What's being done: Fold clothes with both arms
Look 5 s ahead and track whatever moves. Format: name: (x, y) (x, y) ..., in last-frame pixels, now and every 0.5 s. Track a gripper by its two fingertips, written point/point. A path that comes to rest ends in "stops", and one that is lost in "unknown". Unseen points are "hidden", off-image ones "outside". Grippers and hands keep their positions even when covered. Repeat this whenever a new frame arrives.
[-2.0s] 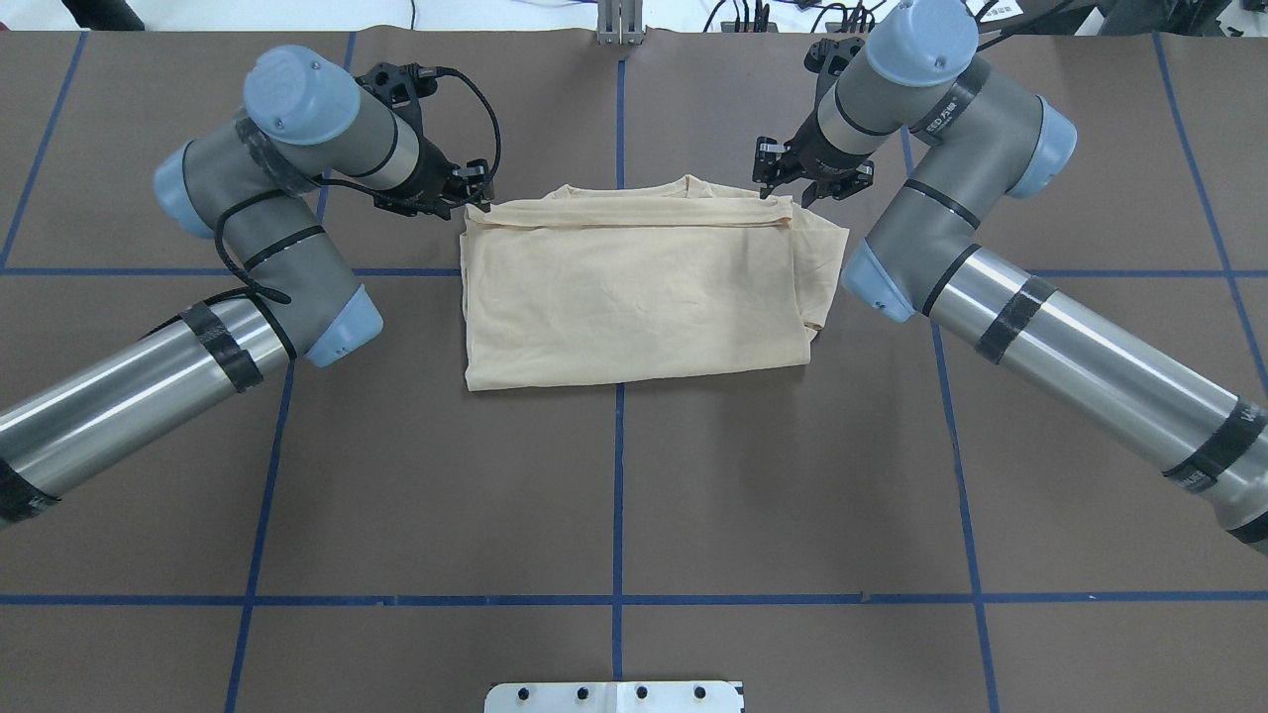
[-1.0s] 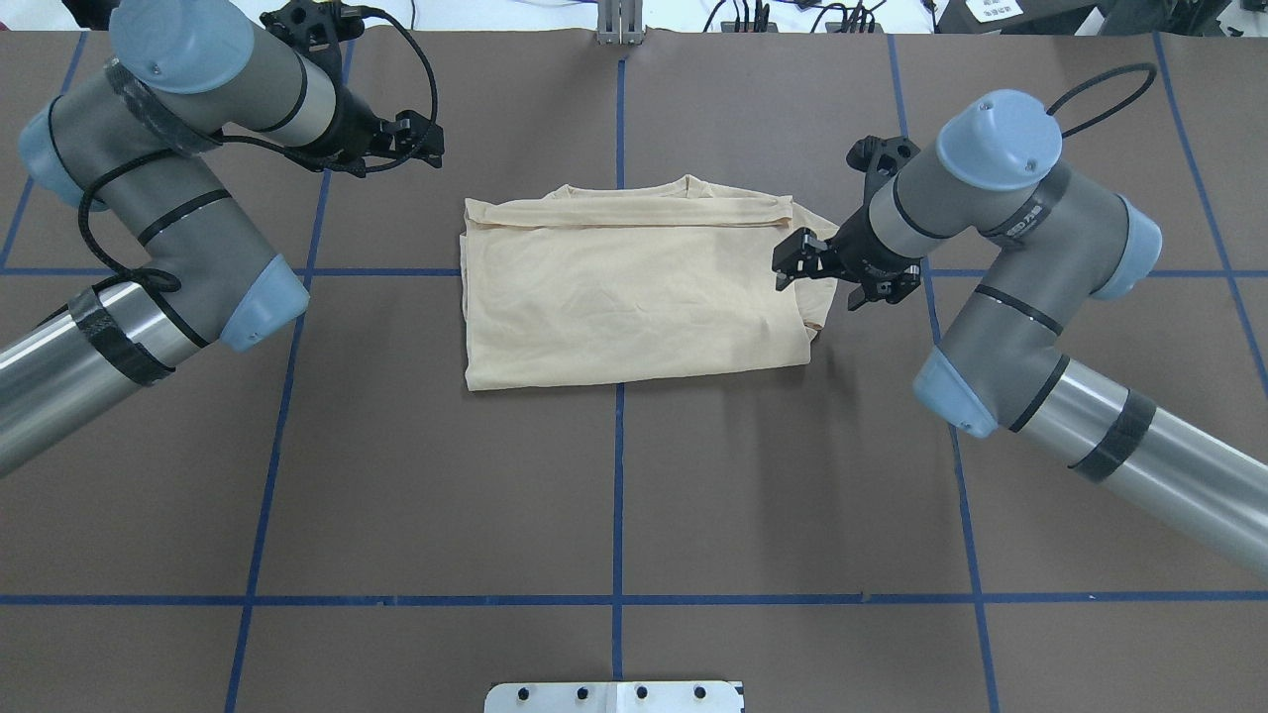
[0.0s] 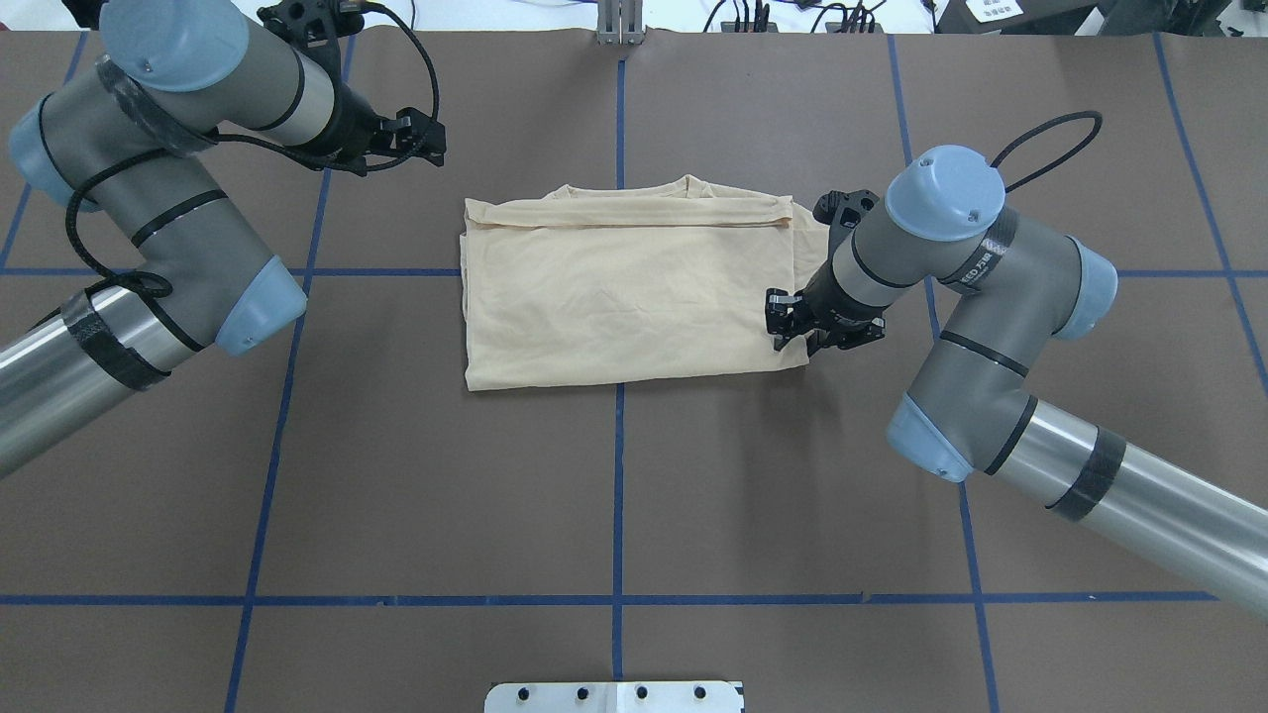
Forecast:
beige T-shirt: (642, 283) (642, 283) (680, 343) (724, 413) (750, 457) (763, 475) stops
robot's left gripper: (367, 167)/(438, 159) (364, 168)/(435, 159) (362, 167)/(434, 158) (356, 169)/(429, 161) (352, 171)/(425, 163) (378, 210)/(451, 201) (477, 392)/(549, 366) (529, 532)/(599, 502) (520, 501)/(589, 475) (526, 457)/(592, 435) (535, 454)/(596, 434)
robot's right gripper: (773, 342)/(811, 350) (795, 348)/(797, 349) (812, 401)/(814, 401) (854, 547)/(856, 548) (880, 631)/(884, 632) (842, 537)/(906, 548) (843, 378)/(933, 404) (889, 290)/(976, 304) (914, 265)/(997, 273) (920, 251)/(1001, 258) (925, 245)/(1006, 253)

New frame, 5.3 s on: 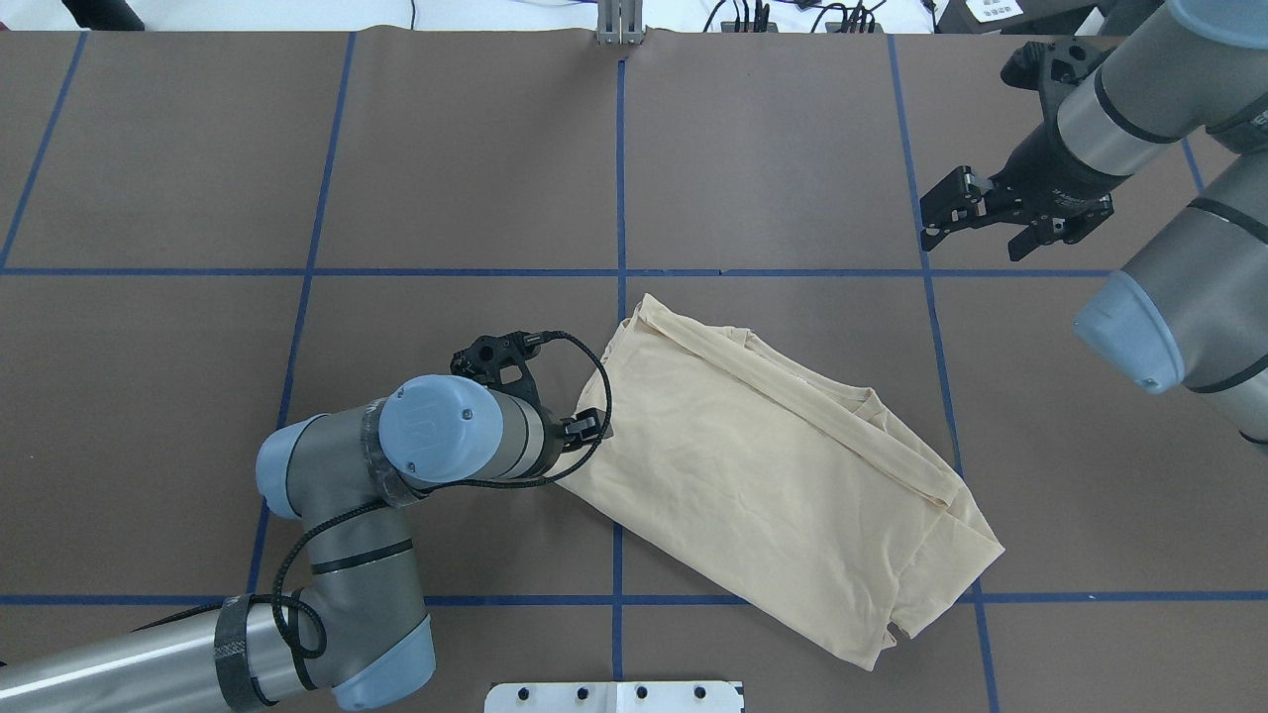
beige T-shirt: (765, 477) (765, 477) (765, 477) (765, 477) (766, 477) (757, 470) (702, 433) (643, 383) (616, 349) stops
robot's left gripper: (535, 454)/(595, 435) (531, 461)/(592, 442) (536, 465)/(588, 449) (543, 466)/(584, 453) (568, 462)/(572, 461) (563, 436)/(565, 435) (518, 325)/(520, 325) (514, 209)/(515, 209) (522, 164)/(525, 163) (473, 157)/(527, 138) (404, 185)/(473, 170)
robot's right gripper: (926, 244)/(1007, 253) (926, 244)/(1007, 253) (928, 245)/(1009, 253) (929, 245)/(1010, 254) (933, 244)/(1013, 252) (944, 235)/(1024, 244) (949, 232)/(1029, 240) (949, 231)/(1029, 240) (945, 231)/(1026, 239) (890, 249)/(969, 248) (789, 315)/(867, 307)

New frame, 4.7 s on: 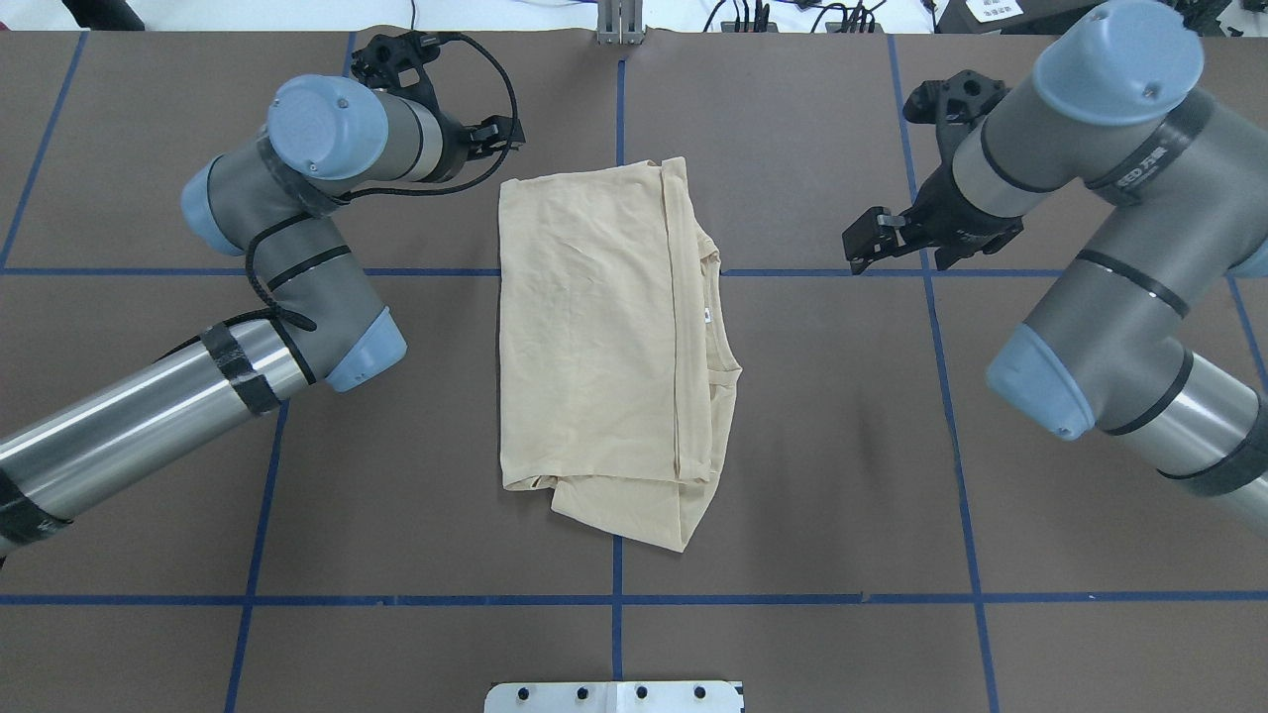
robot's left gripper: (447, 164)/(510, 145) (381, 201)/(452, 187) (355, 225)/(427, 211) (348, 231)/(420, 218) (348, 234)/(419, 220) (350, 236)/(421, 222) (352, 239)/(423, 224) stops
robot's right gripper: (854, 269)/(932, 264) (752, 342)/(829, 332) (689, 394)/(762, 381) (682, 433)/(753, 417) (677, 455)/(748, 438) (682, 467)/(754, 450) (702, 469)/(773, 451) (742, 464)/(814, 446) (759, 457)/(834, 440) (715, 387)/(790, 370) (690, 335)/(761, 317)

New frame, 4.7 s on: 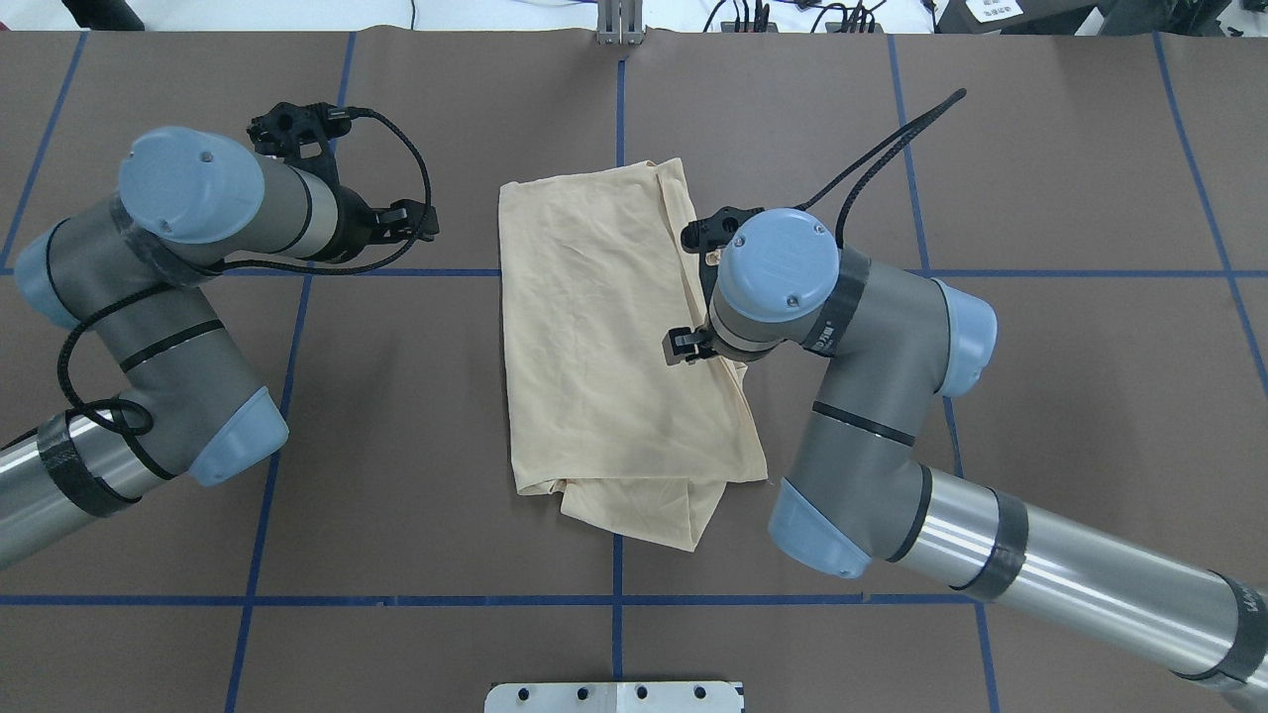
robot's left gripper: (357, 246)/(428, 233) (356, 247)/(427, 234) (357, 249)/(427, 235) (360, 248)/(429, 235) (359, 248)/(429, 235) (360, 248)/(429, 235) (382, 262)/(450, 242) (460, 360)/(524, 322) (501, 471)/(563, 431) (506, 493)/(564, 457) (523, 493)/(566, 467)
robot's right gripper: (694, 357)/(767, 341) (696, 335)/(765, 316) (710, 343)/(776, 323) (722, 344)/(787, 322) (763, 322)/(829, 301) (735, 275)/(803, 255) (719, 276)/(788, 260) (729, 310)/(803, 307) (728, 326)/(804, 330) stops

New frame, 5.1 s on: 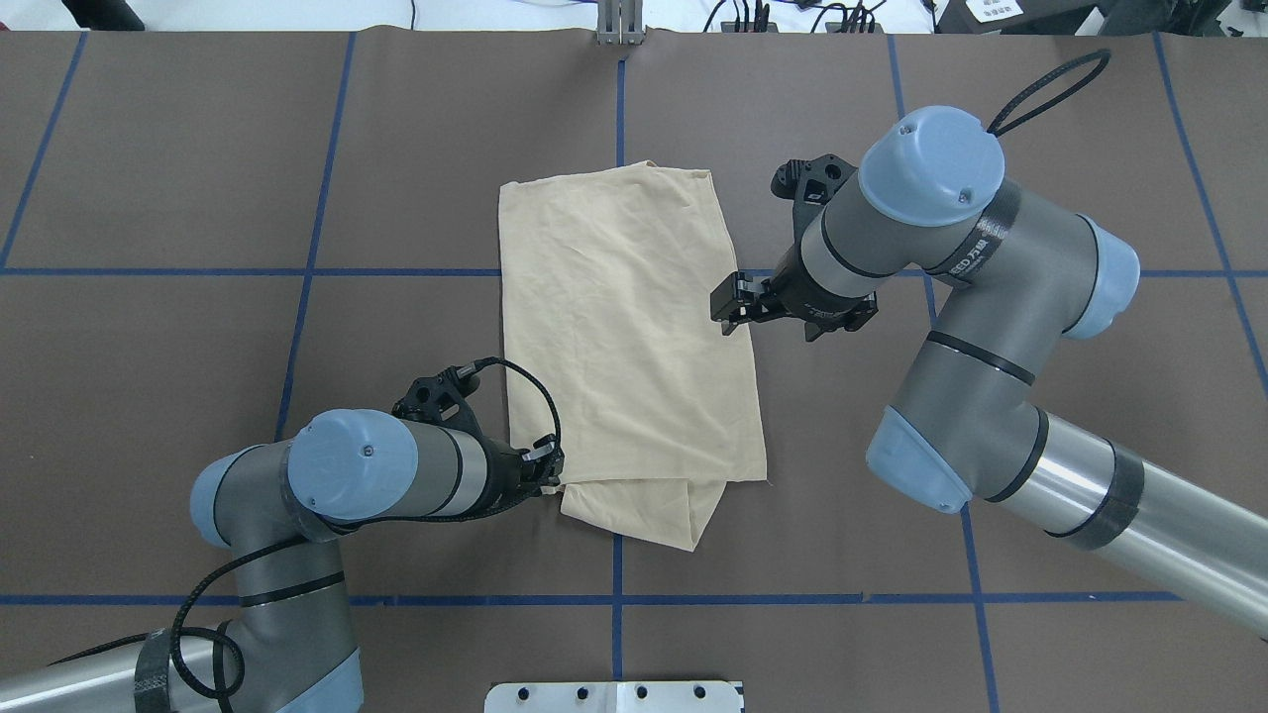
robot's right gripper: (727, 328)/(804, 333) (717, 349)/(794, 361) (684, 421)/(758, 449) (685, 465)/(754, 503) (691, 472)/(757, 510) (685, 481)/(752, 518) (679, 485)/(742, 521) (681, 487)/(739, 520) (682, 488)/(738, 519) (680, 486)/(722, 510) (700, 496)/(706, 499)

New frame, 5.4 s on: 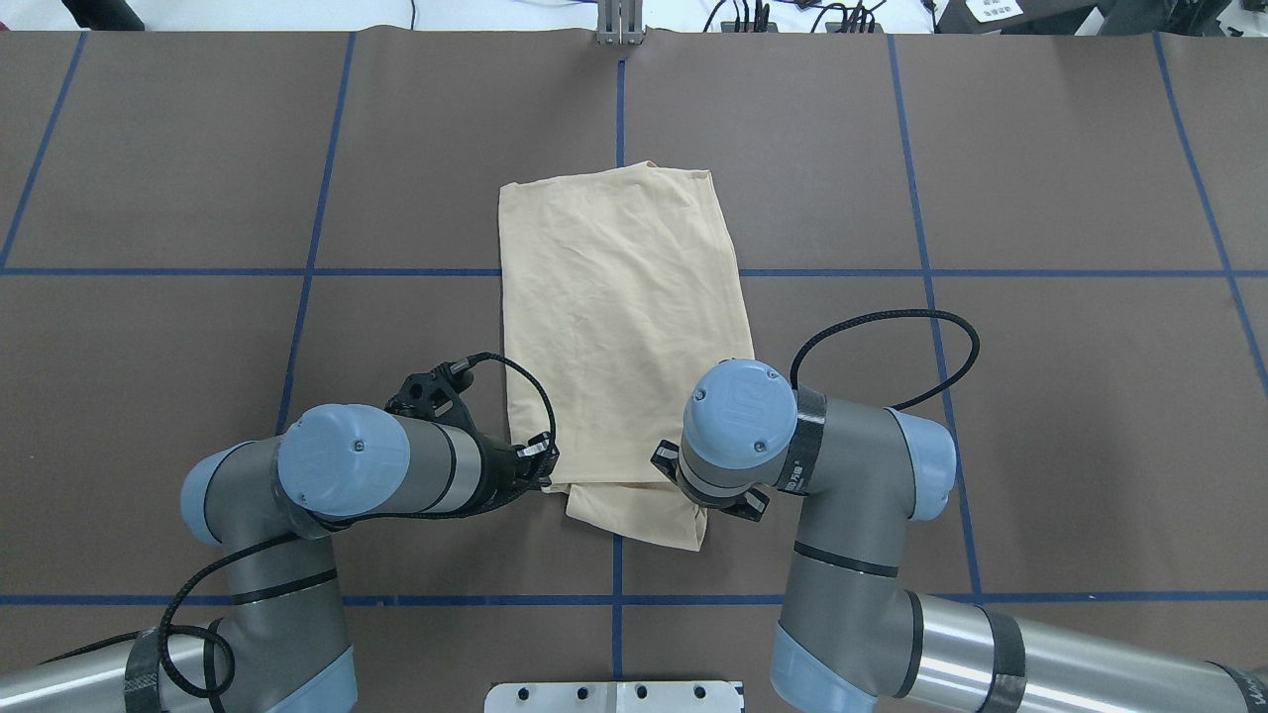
beige T-shirt: (626, 351) (626, 352) (622, 375) (625, 420) (622, 404) (615, 354) (610, 324) (607, 312) (604, 301) stops
robot's left gripper: (543, 479)/(545, 477) (545, 479)/(547, 478) (533, 502)/(535, 501) (527, 554)/(530, 553) (530, 550)/(532, 549) (515, 387)/(518, 385) (518, 240)/(520, 238) (516, 221)/(518, 220) (496, 214)/(528, 196) (437, 185)/(499, 150) (360, 184)/(425, 155)
robot's right gripper: (702, 496)/(703, 497) (701, 489)/(702, 490) (710, 516)/(711, 517) (718, 583)/(719, 584) (709, 537)/(710, 538) (703, 415)/(704, 416) (686, 242)/(687, 243) (675, 213)/(676, 213) (678, 216)/(688, 221) (645, 213)/(699, 235) (591, 271)/(662, 286)

